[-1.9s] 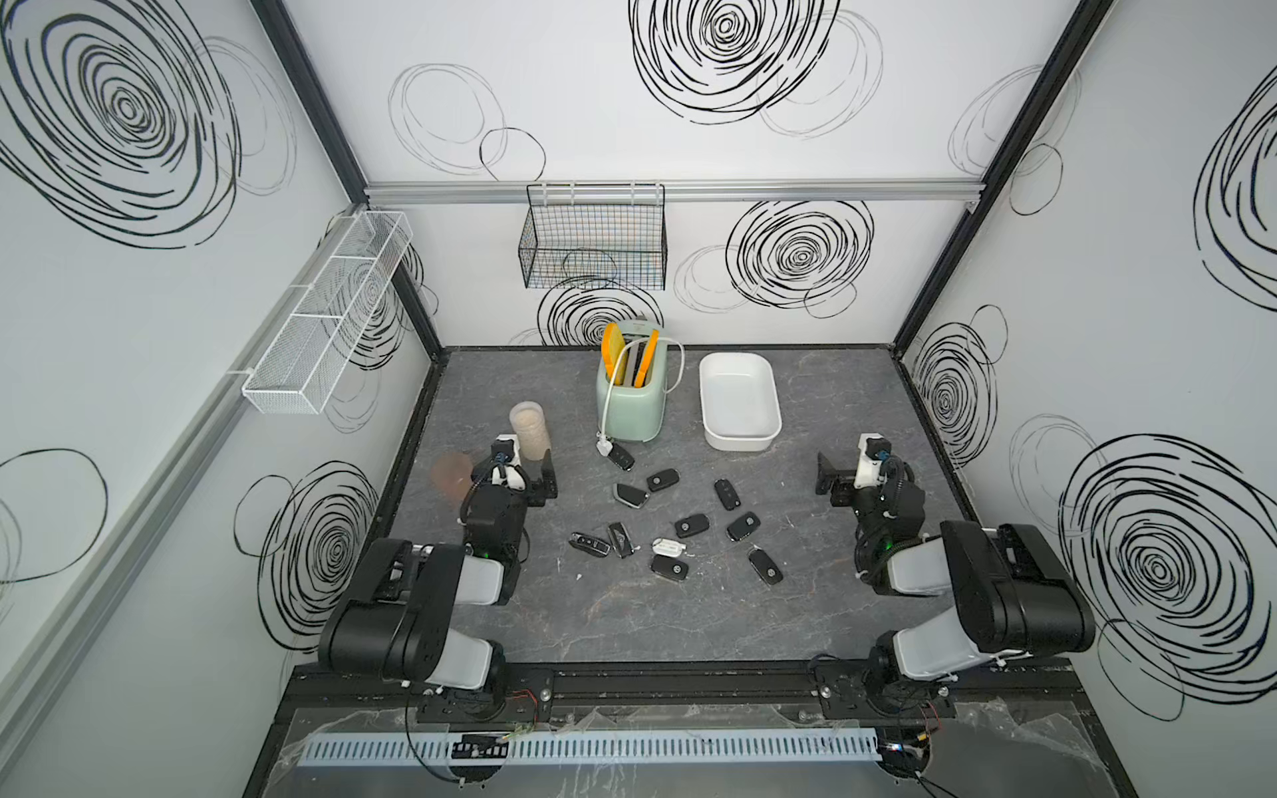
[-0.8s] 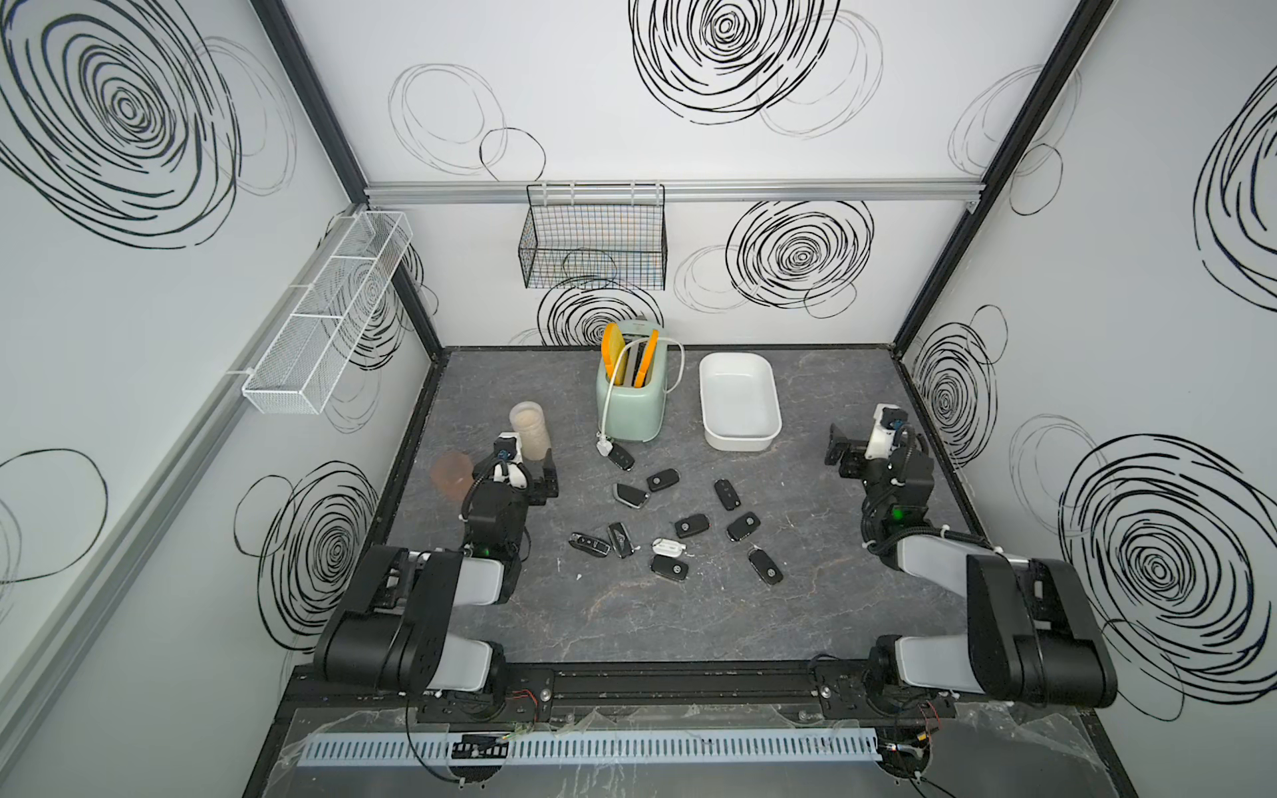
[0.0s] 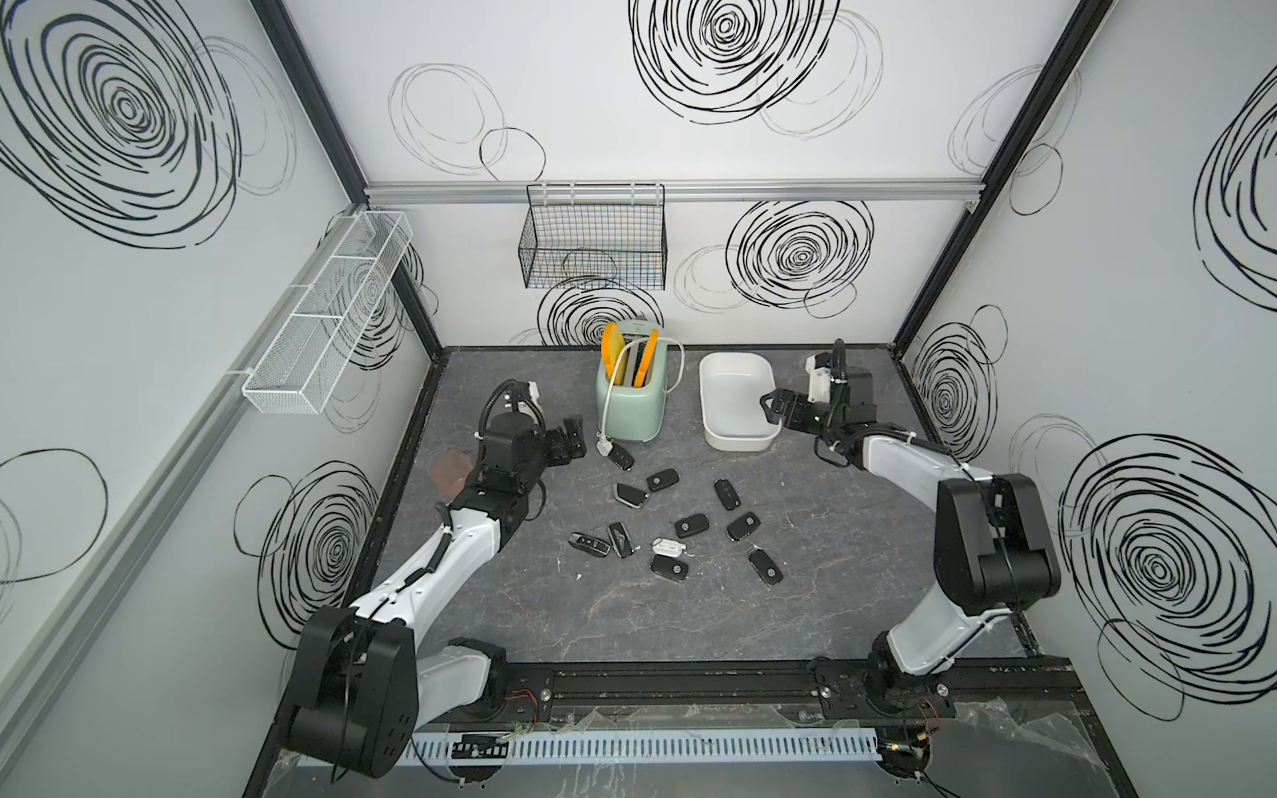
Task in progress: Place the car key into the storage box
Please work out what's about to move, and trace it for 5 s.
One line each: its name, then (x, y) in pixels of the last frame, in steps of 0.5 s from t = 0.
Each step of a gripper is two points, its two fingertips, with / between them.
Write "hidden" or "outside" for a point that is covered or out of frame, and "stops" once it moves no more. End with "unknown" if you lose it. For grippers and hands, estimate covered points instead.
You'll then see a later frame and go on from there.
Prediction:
white storage box: (740, 401) (740, 401) (740, 405) (718, 417) (710, 424) (718, 441) stops
black car key: (726, 493) (726, 493) (726, 493) (726, 493) (726, 493) (733, 510) (734, 521) stops
left gripper: (565, 419)/(581, 421) (576, 429)/(591, 437) (588, 435)/(602, 449) (603, 458)/(614, 483) (605, 473)/(615, 502) (605, 475)/(615, 505) (608, 480)/(618, 511) (639, 495)/(638, 532) (643, 508)/(634, 546) (638, 511)/(631, 547) (625, 506)/(627, 543)
right gripper: (762, 409)/(776, 391) (765, 408)/(776, 400) (766, 413)/(776, 409) (747, 427)/(757, 423) (737, 436)/(747, 432) (744, 451)/(754, 447) (746, 461)/(758, 457) (735, 487)/(739, 465) (731, 531)/(726, 502) stops

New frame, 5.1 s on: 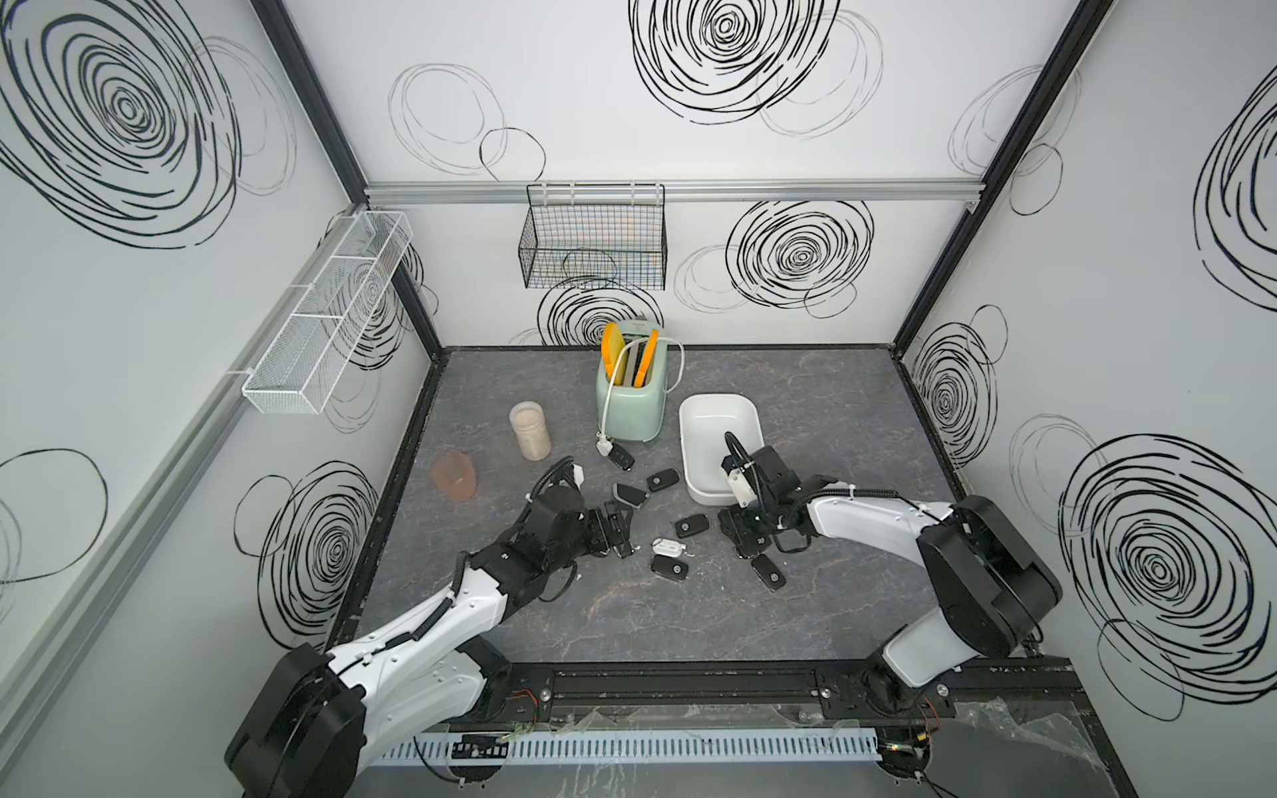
black car key: (732, 523) (726, 523) (714, 515) (724, 455) (726, 429) stops
left gripper: (623, 505)/(626, 543) (617, 503)/(623, 539) (613, 501)/(620, 537) (613, 501)/(620, 537) (611, 499)/(620, 535) (611, 499)/(619, 533) (611, 499)/(619, 533) (623, 477)/(628, 512) (641, 456)/(641, 491) (640, 445)/(645, 478) (629, 444)/(640, 473)
right gripper: (730, 537)/(724, 511) (722, 531)/(724, 513) (708, 523)/(708, 505) (718, 461)/(718, 443) (718, 433)/(730, 421) (718, 431)/(732, 423) (717, 433)/(731, 415) (714, 431)/(720, 406) (720, 456)/(716, 426) (731, 488)/(718, 460) (732, 493)/(717, 465)

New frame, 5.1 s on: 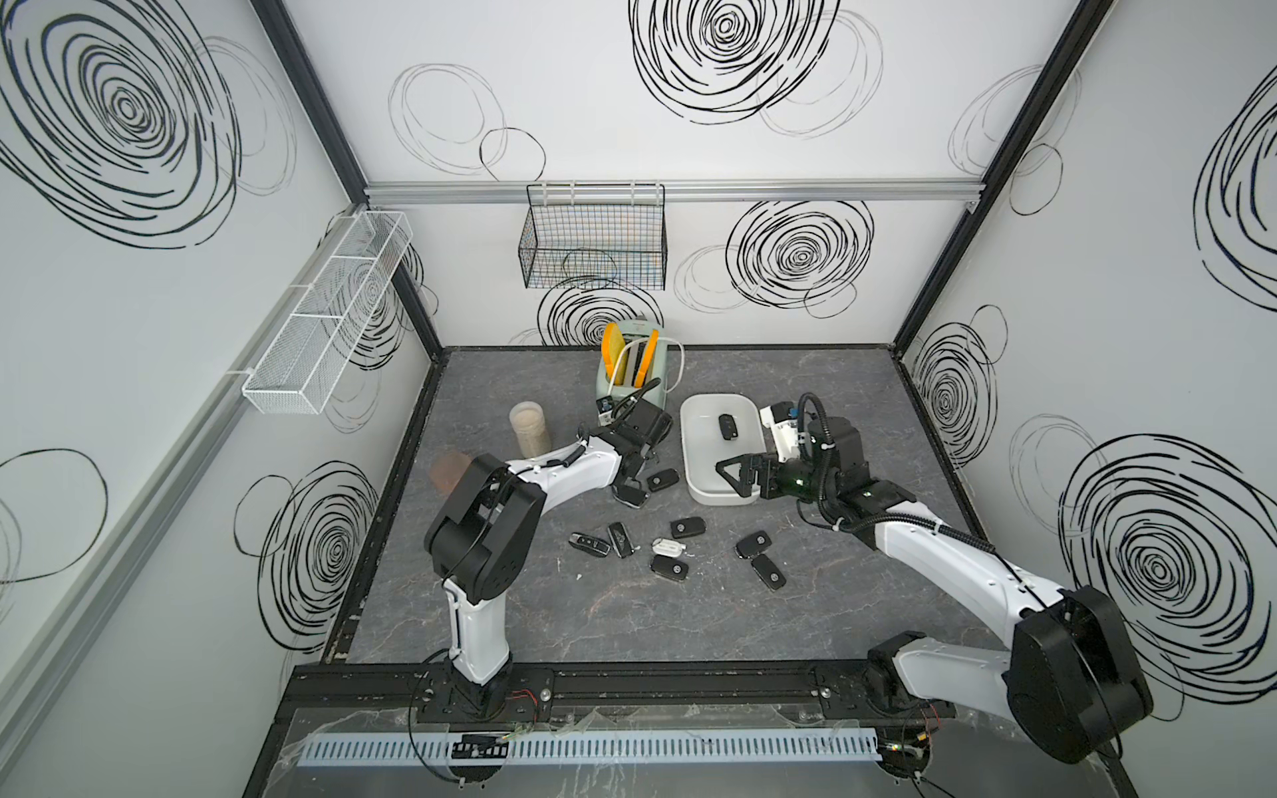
left gripper: (626, 445)/(638, 473) (623, 445)/(635, 473) (620, 447)/(631, 469) (622, 449)/(625, 465) (625, 447)/(627, 463) (636, 439)/(638, 455) (675, 432)/(678, 449) (710, 425)/(714, 443) (704, 428)/(714, 441) stops
right gripper: (732, 493)/(716, 465) (732, 493)/(716, 465) (732, 493)/(716, 465) (732, 493)/(716, 465) (734, 491)/(718, 463) (734, 491)/(718, 463) (744, 494)/(728, 466) (754, 496)/(738, 468) (763, 493)/(747, 463) stops

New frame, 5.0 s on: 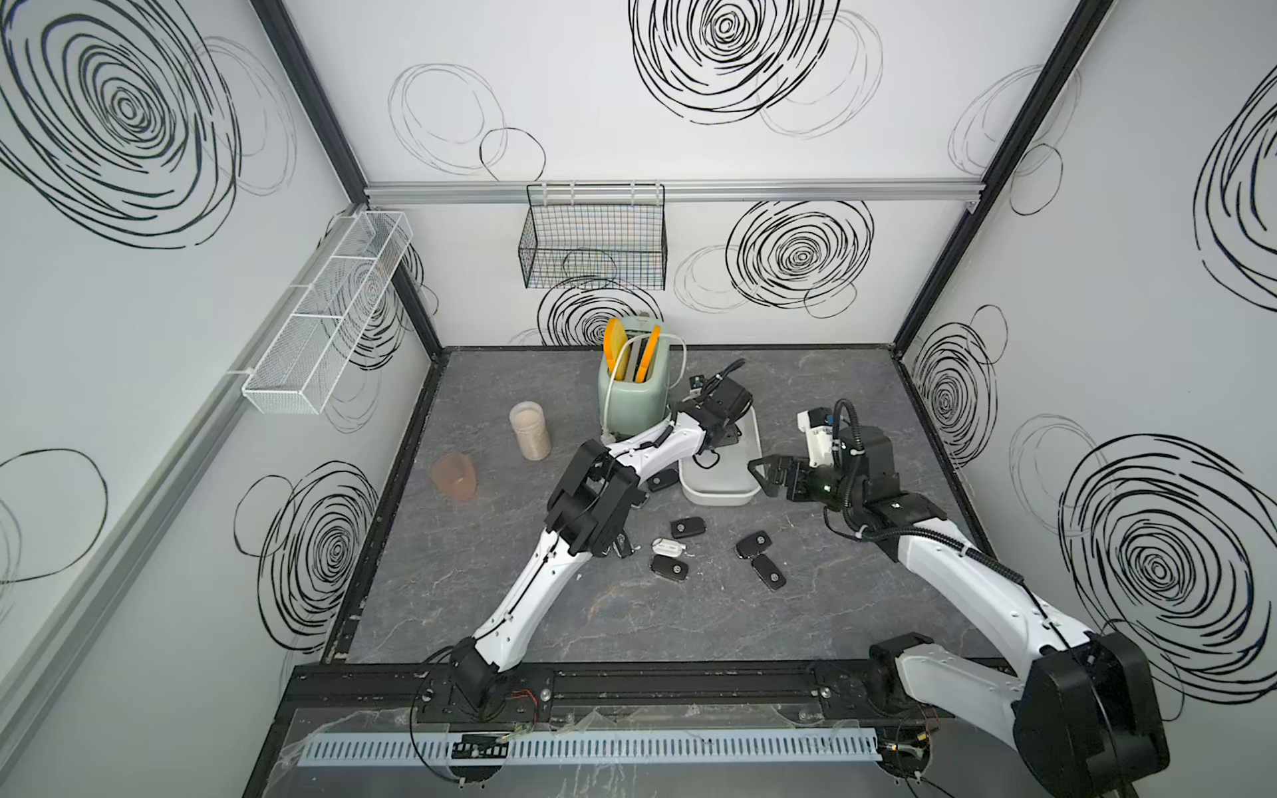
black car key: (668, 569) (668, 569) (668, 569) (668, 569) (668, 569) (668, 569) (668, 570) (668, 571) (672, 551) (694, 500) (725, 458)
left gripper: (694, 429)/(718, 443) (722, 393)/(734, 423) (674, 431)/(676, 471) (621, 468)/(628, 505) (583, 488)/(600, 521) (574, 489)/(592, 521) (573, 489)/(591, 521) (573, 489)/(591, 521) (573, 489)/(591, 521) (579, 487)/(597, 519) (589, 480)/(606, 512)
right gripper: (764, 493)/(748, 463) (764, 487)/(748, 459) (729, 527)/(712, 499) (697, 559)/(678, 529) (678, 577)/(662, 544) (674, 585)/(655, 556) (673, 585)/(657, 561) (672, 583)/(661, 563) (675, 562)/(666, 544) (693, 511)/(686, 492) (721, 467)/(721, 450)

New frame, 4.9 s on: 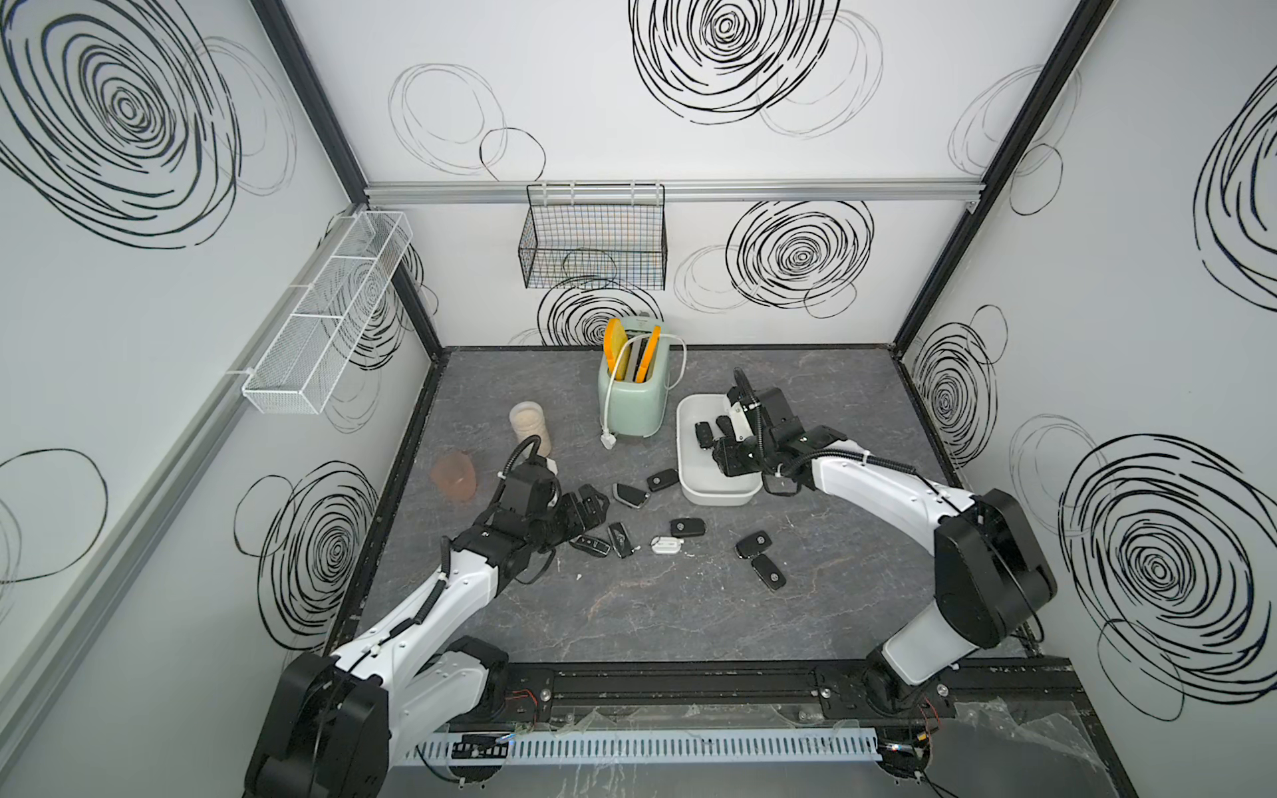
left gripper: (587, 485)/(605, 517) (597, 463)/(613, 495) (601, 465)/(617, 497) (601, 465)/(617, 497) (610, 467)/(625, 500) (639, 476)/(646, 513) (658, 475)/(657, 514) (651, 476)/(644, 517) (641, 479)/(629, 519) stops
right gripper: (722, 469)/(718, 451) (718, 461)/(730, 447) (724, 461)/(736, 447) (718, 461)/(736, 441) (712, 432)/(714, 402) (720, 449)/(715, 419) (733, 487)/(718, 458) stops

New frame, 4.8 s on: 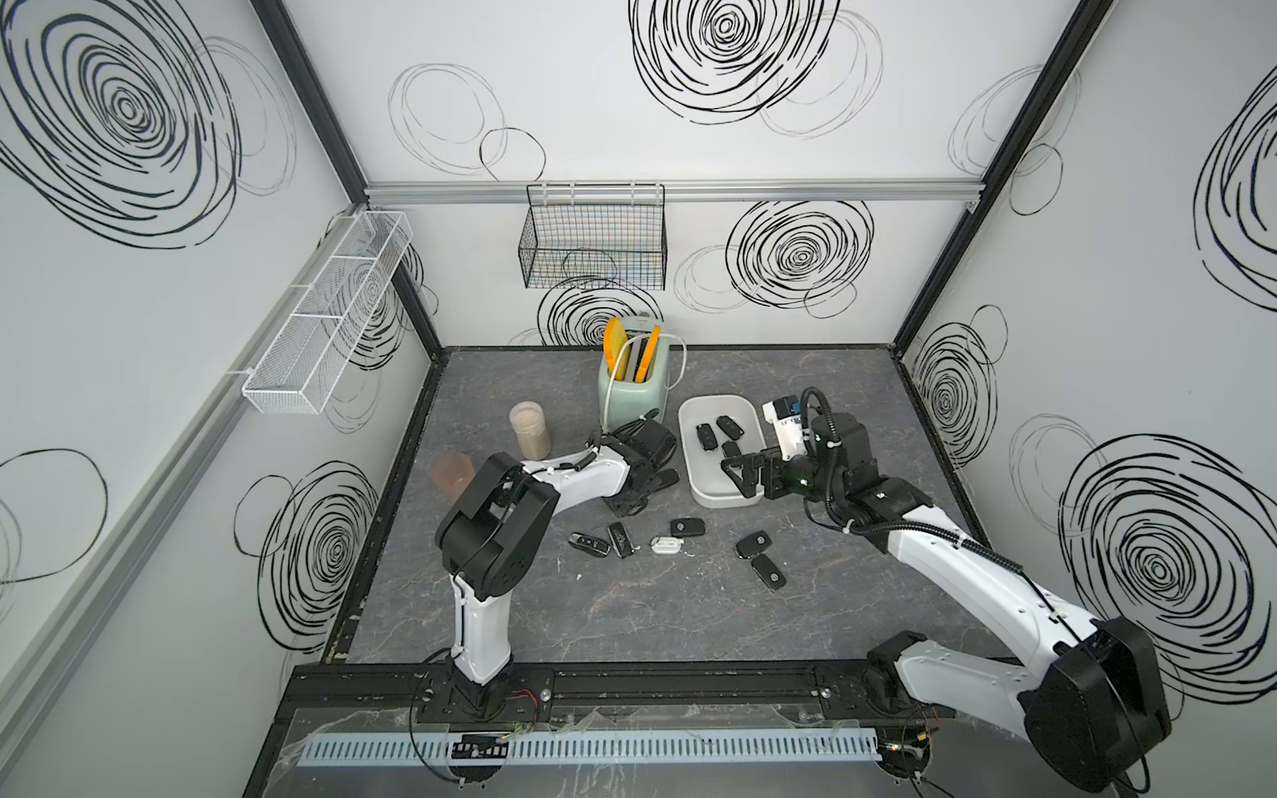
black car key with silver trim: (631, 495) (631, 495) (631, 494) (631, 493) hidden hidden hidden (712, 469) stops
left gripper: (636, 481)/(620, 515) (635, 483)/(620, 510) (635, 485)/(622, 505) (641, 475)/(633, 493) (670, 454)/(666, 473) (708, 450)/(703, 468) (719, 452)/(718, 470) (710, 459)/(716, 477) (707, 457)/(720, 478) (709, 444)/(716, 477) (681, 463)/(685, 502)
right gripper: (738, 493)/(720, 463) (740, 492)/(722, 462) (739, 491)/(722, 461) (743, 492)/(725, 462) (760, 489)/(742, 459) (772, 486)/(754, 456) (777, 485)/(759, 455) (778, 485)/(760, 455) (778, 488)/(760, 458) (773, 518)/(756, 488) (762, 554)/(747, 524)

